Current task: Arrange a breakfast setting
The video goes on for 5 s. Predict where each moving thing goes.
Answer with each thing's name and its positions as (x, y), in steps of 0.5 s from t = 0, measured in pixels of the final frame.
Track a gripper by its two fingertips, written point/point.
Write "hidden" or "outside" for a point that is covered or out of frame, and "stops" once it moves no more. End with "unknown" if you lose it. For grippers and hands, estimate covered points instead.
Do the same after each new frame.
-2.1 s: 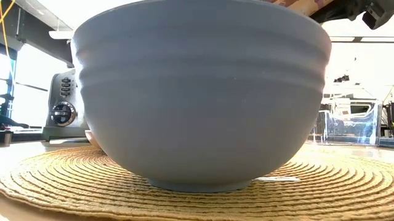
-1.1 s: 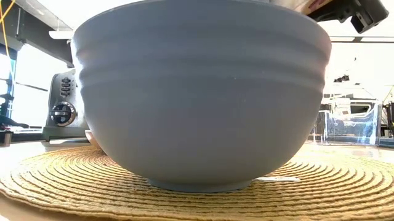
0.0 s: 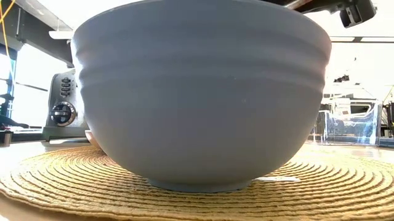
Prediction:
printed cereal container: (286, 0) (285, 0) (284, 0) (283, 0) (283, 0) (283, 0) (283, 0) (280, 0) (278, 0) (279, 0) (286, 0)

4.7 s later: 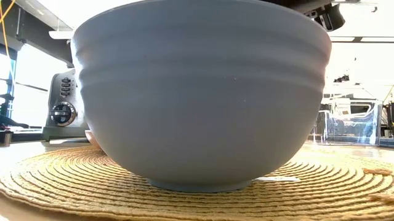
printed cereal container: (280, 0) (289, 0) (288, 1) (287, 1) (280, 1) (272, 1) hidden hidden hidden hidden hidden
black robot gripper: outside outside outside outside outside (259, 12)/(265, 21) (242, 19)/(252, 28) (237, 39)/(249, 44) (237, 58)/(250, 61) (237, 72)/(252, 74) (235, 80)/(252, 81)

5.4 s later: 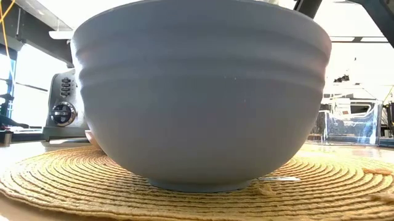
black robot gripper: (234, 86)/(252, 86) (231, 83)/(255, 83) (229, 81)/(258, 81) (228, 71)/(259, 71) (231, 53)/(262, 53) (228, 31)/(259, 31) (213, 17)/(244, 17) (203, 12)/(234, 12) outside outside outside

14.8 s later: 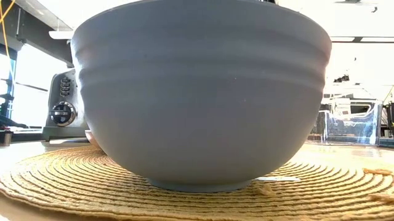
purple plastic spoon: hidden hidden hidden (301, 9) (299, 11) (301, 30) (310, 53) (320, 75) (336, 117) (348, 123) (351, 140)
black robot gripper: outside outside outside (262, 18)/(268, 26) (263, 22)/(269, 30) (269, 43)/(275, 51) (276, 65)/(282, 74) (283, 87)/(288, 96) (295, 126)/(300, 136) (298, 130)/(303, 144) (299, 148)/(307, 158)

